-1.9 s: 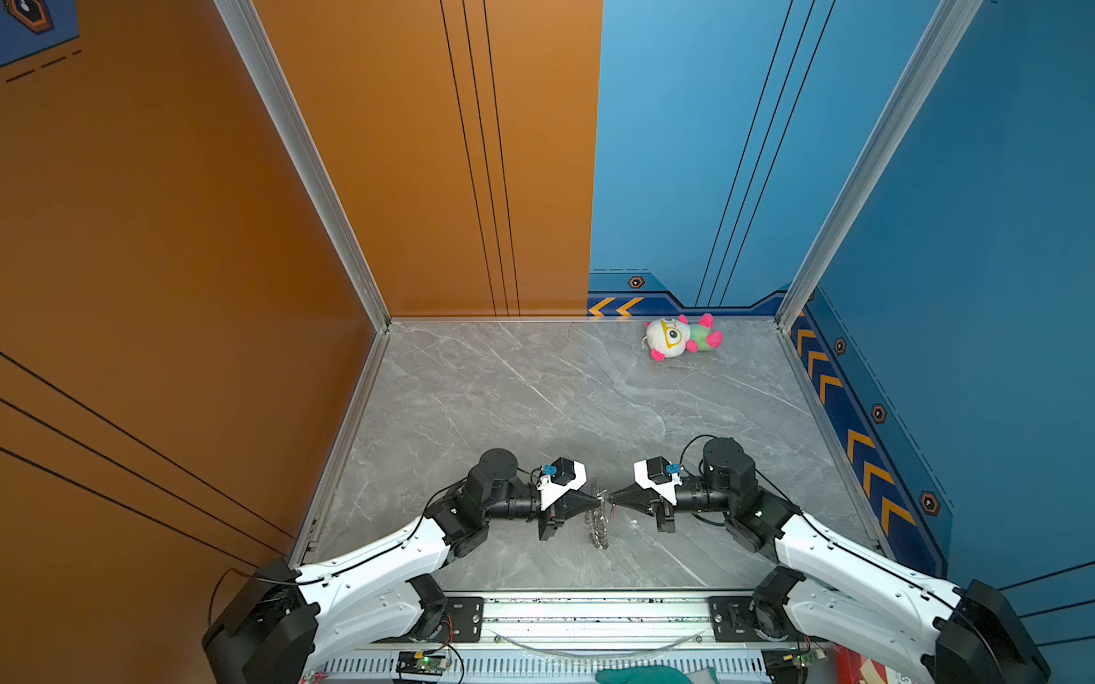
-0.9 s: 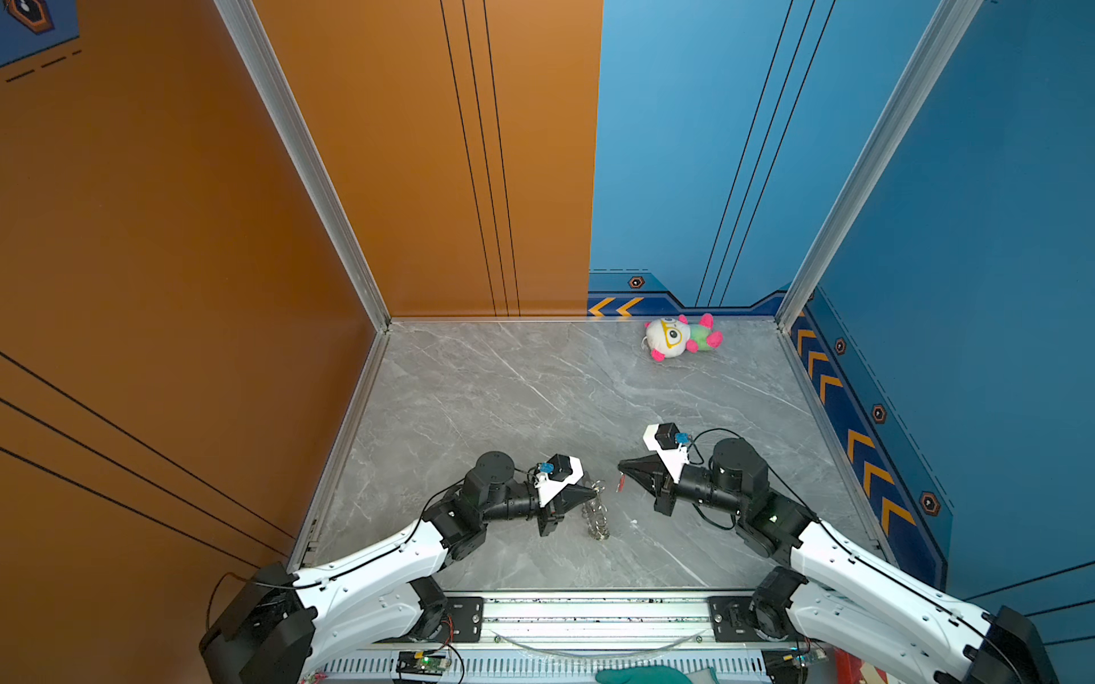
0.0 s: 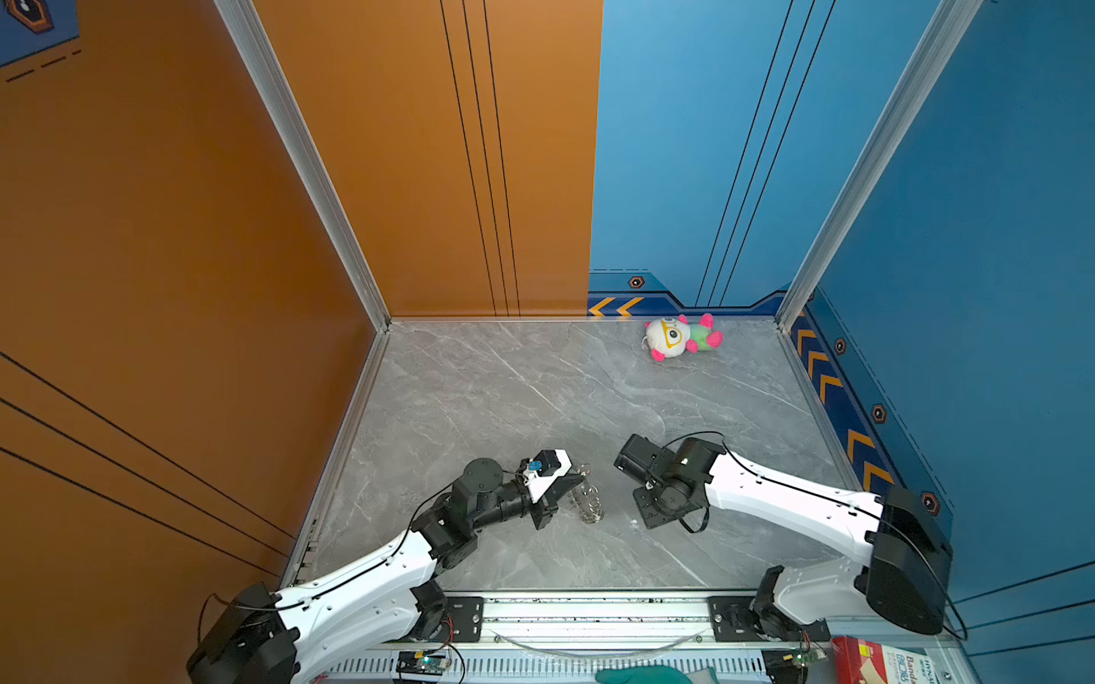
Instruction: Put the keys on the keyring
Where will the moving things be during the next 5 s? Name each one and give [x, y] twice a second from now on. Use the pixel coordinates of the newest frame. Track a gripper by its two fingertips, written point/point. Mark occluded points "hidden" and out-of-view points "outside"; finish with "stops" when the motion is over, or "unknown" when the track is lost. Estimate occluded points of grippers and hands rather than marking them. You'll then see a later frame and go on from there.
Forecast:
metal disc with keyrings: [585, 496] [584, 494] [582, 491] [583, 491] [583, 491] [583, 492] [583, 492] [583, 492] [586, 506] [590, 524] [595, 532]
key with pink tag: hidden hidden [635, 499] [636, 501] [637, 503] [637, 504] [638, 504] [638, 504] hidden [621, 501] [613, 520]
robot's left gripper: [582, 478]/[582, 478] [581, 476]/[581, 476] [579, 476]/[580, 476] [580, 476]/[580, 477] [580, 476]/[580, 477] [580, 477]/[580, 477] [580, 477]/[580, 477] [580, 477]/[580, 478] [587, 493]/[587, 493] [591, 508]/[591, 509] [595, 517]/[595, 518]
robot's right gripper: [658, 510]/[659, 509] [637, 493]/[637, 492] [623, 485]/[632, 481] [624, 475]/[636, 470] [632, 491]/[641, 487] [627, 486]/[633, 483] [626, 486]/[630, 484] [630, 486]/[630, 485] [628, 465]/[628, 465] [613, 505]/[614, 505] [611, 514]/[611, 514]

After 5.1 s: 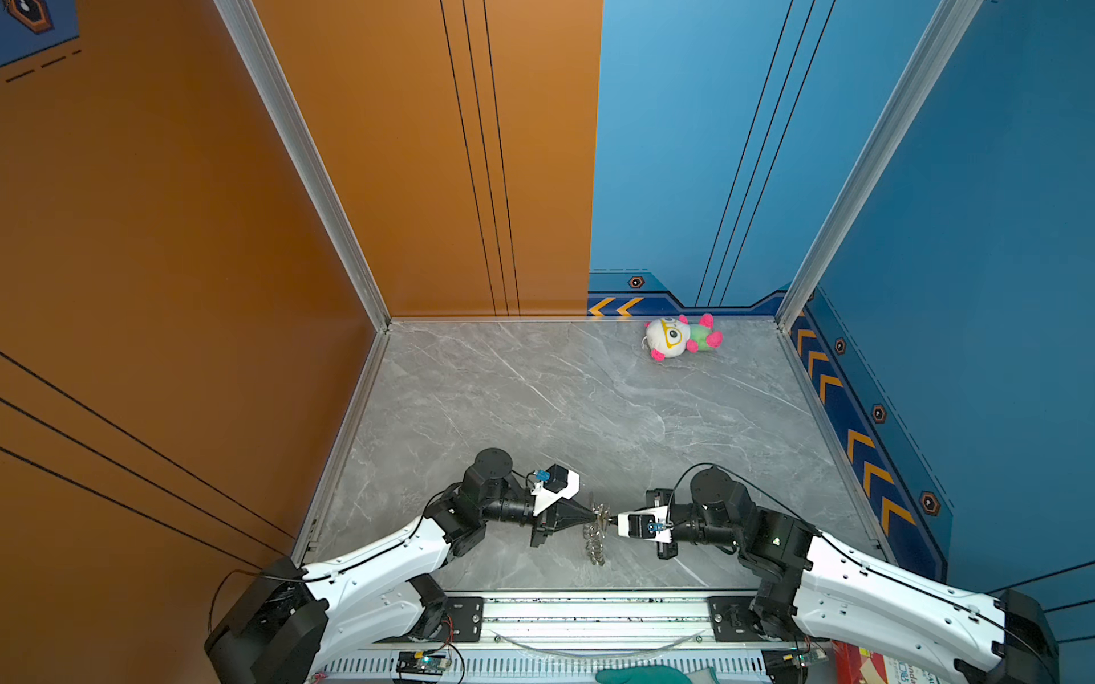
key with pink tag: [613, 520] [614, 514] [613, 514] [613, 515] [613, 515] [614, 516] [612, 516] [610, 515] hidden [600, 503] [604, 500]
robot's right gripper: [612, 520]/[612, 519] [617, 512]/[617, 511] [613, 512]/[613, 511] [610, 516]/[610, 515] [610, 514]/[610, 513] [613, 513]/[613, 512] [614, 511]/[614, 511] [611, 510]/[610, 509] [606, 510]/[605, 507] [599, 510]/[597, 501] [612, 500]/[612, 488]

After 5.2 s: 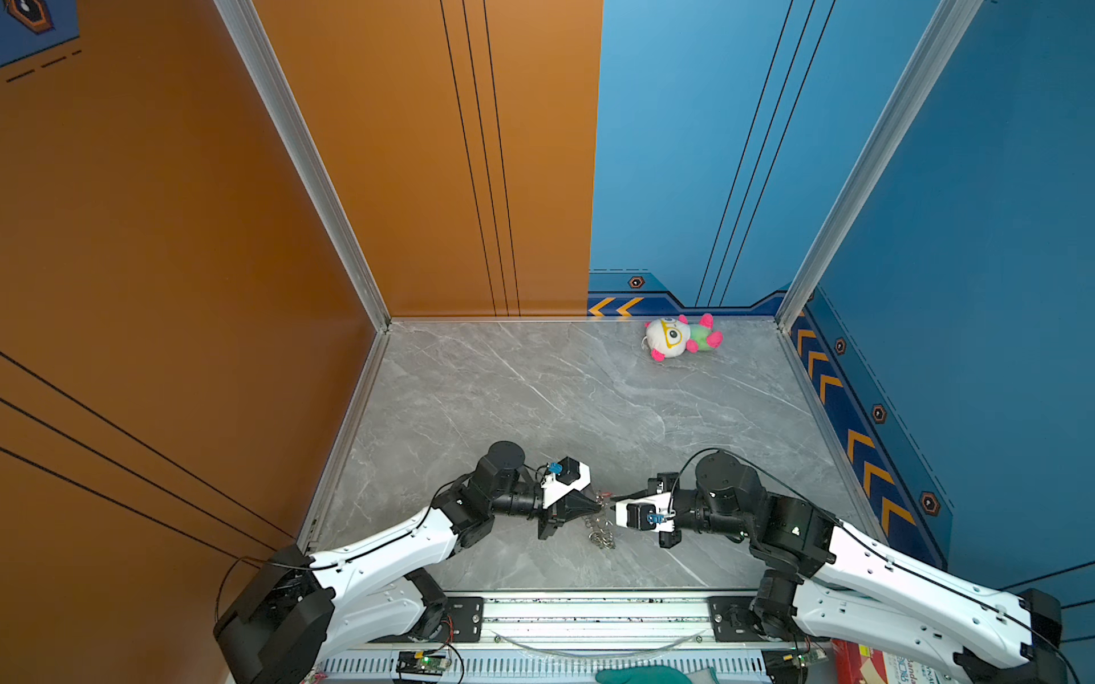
metal disc with keyrings: [599, 520] [595, 518] [594, 520] [594, 520] [592, 517] [587, 506] [583, 496] stops
robot's left gripper: [599, 509]/[600, 510] [596, 504]/[596, 504] [596, 504]/[596, 505] [595, 506]/[596, 506] [595, 507]/[595, 508] [590, 485]/[595, 503] [583, 475]/[591, 482] [589, 478]/[597, 483] [589, 489]/[597, 493] stops

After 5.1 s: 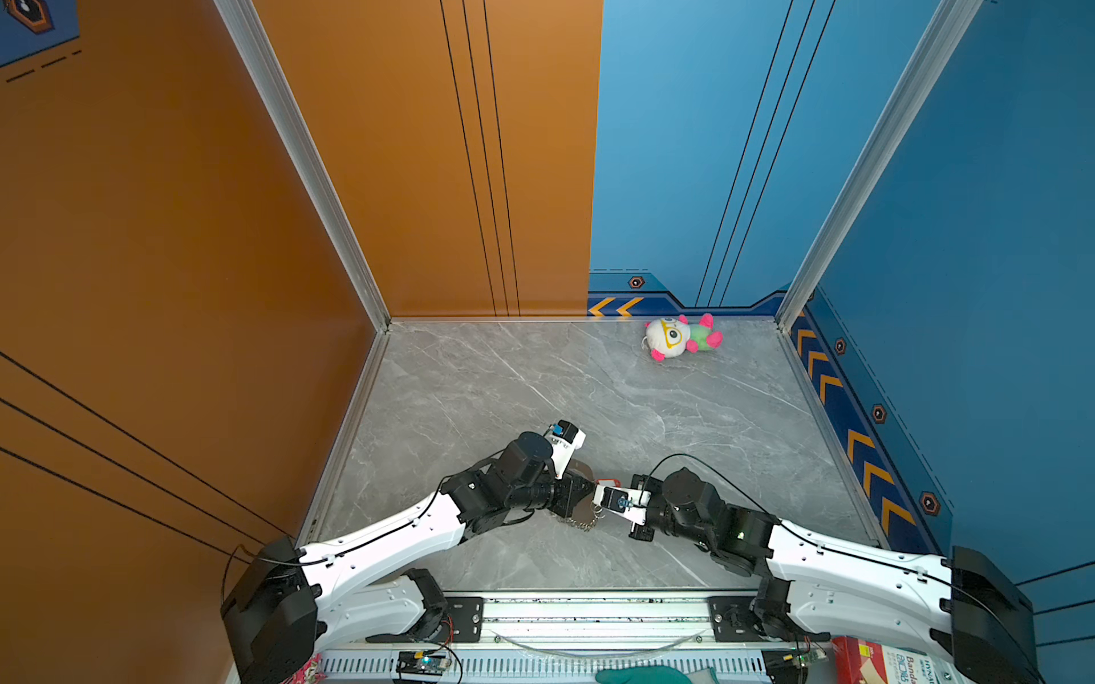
metal disc with keyrings: [582, 496] [589, 491] [592, 484] [600, 503] [596, 504] [593, 513] [598, 519] stops
robot's left gripper: [591, 486]/[591, 487] [577, 484]/[584, 486] [562, 463]/[569, 468] [585, 475]/[592, 485] [593, 482]/[596, 490] [596, 490]/[599, 499] [600, 502]/[602, 507] stops
robot's right gripper: [601, 494]/[602, 493] [601, 481]/[601, 481] [604, 475]/[604, 474] [603, 486]/[603, 485] [600, 489]/[600, 488] [600, 493]/[600, 492] [605, 503]/[605, 502] stops

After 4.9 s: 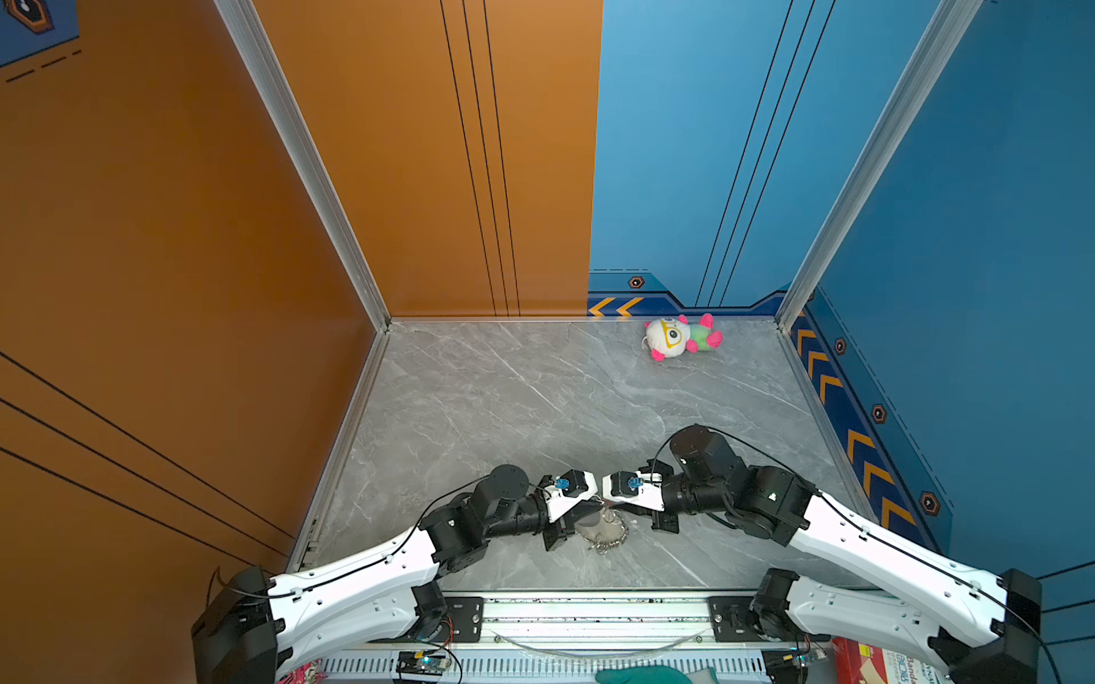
metal disc with keyrings: [600, 525] [597, 530] [590, 537] [587, 540] [587, 540] [587, 540] [585, 537] [585, 530] [585, 522] [589, 511] [589, 501]
robot's left gripper: [600, 507]/[601, 508] [600, 509]/[601, 509] [597, 514]/[597, 515] [597, 516]/[597, 517] [597, 516]/[597, 516] [597, 515]/[597, 515] [594, 502]/[597, 512] [587, 491]/[593, 505] [582, 487]/[586, 497] stops
robot's right gripper: [612, 507]/[612, 497] [609, 508]/[608, 499] [610, 511]/[610, 501] [605, 514]/[604, 505] [601, 516]/[601, 513] [602, 513]/[602, 513] [600, 507]/[600, 507] [600, 502]/[600, 501] [600, 499]/[600, 498] [598, 490]/[599, 490] [599, 482]/[599, 482]

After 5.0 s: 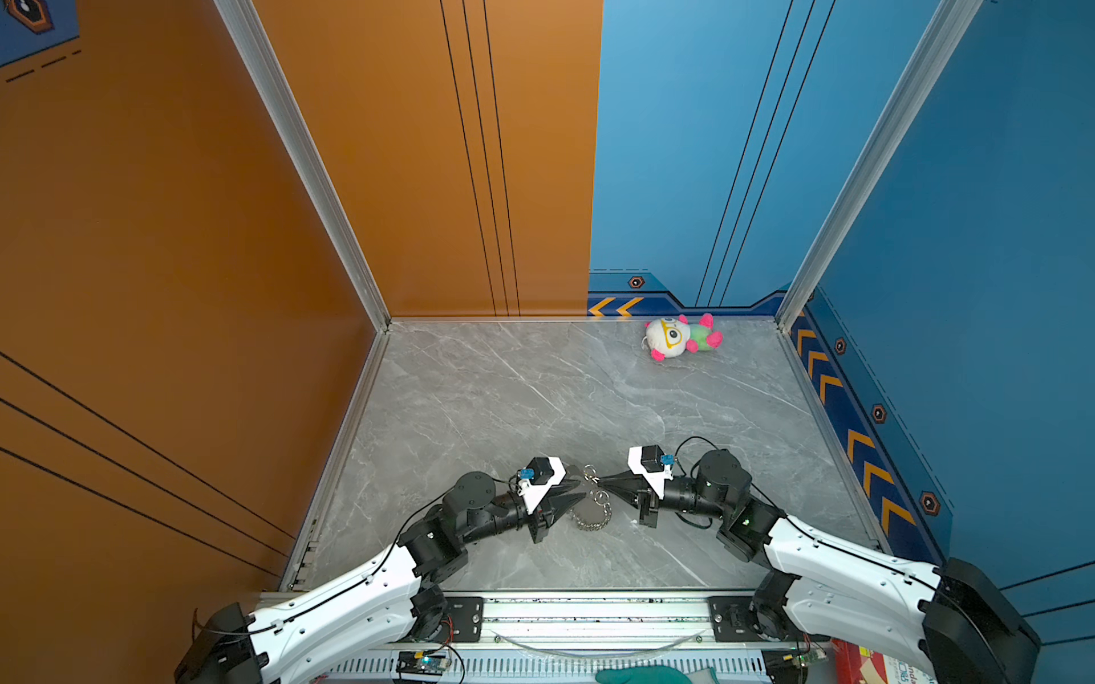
metal disc with keyrings: [589, 501] [590, 506] [592, 513] [593, 519] [594, 522] [592, 517] [590, 522] stops
robot's left gripper: [579, 483]/[584, 494] [579, 482]/[584, 492] [584, 489]/[588, 499] [594, 500]/[597, 509] [597, 507]/[597, 508] stops
robot's right gripper: [599, 482]/[599, 482] [596, 489]/[596, 489] [597, 496]/[597, 495] [599, 504]/[599, 503] [600, 506]/[600, 505] [600, 502]/[600, 493] [607, 512]/[606, 501] [605, 517]/[604, 507] stops

